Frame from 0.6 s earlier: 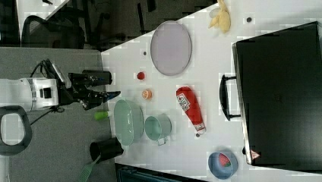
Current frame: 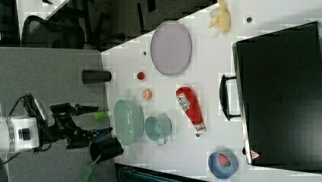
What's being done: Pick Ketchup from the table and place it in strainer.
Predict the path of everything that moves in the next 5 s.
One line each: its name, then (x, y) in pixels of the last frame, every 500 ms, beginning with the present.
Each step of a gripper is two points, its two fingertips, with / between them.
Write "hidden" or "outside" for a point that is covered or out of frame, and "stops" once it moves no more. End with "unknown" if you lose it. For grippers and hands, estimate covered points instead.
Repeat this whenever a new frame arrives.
red ketchup bottle: (190, 108) (190, 108) (190, 108) (190, 108) (190, 107) (189, 107) (160, 104) (132, 102) (110, 108) (109, 117) (120, 120)
black robot gripper: (98, 109)/(112, 129) (126, 107)/(137, 121) (153, 105)/(162, 112) (173, 104)/(180, 107) (183, 105)/(190, 108) (192, 106)/(199, 108) (163, 104)/(171, 106) (135, 102)/(143, 103) (112, 108)/(121, 109) (109, 117)/(118, 118) (118, 120)/(126, 122)

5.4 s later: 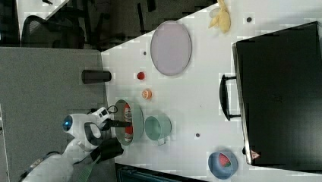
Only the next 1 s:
black robot gripper: (125, 123)/(132, 124) (103, 116)/(112, 122) (81, 110)/(92, 120)

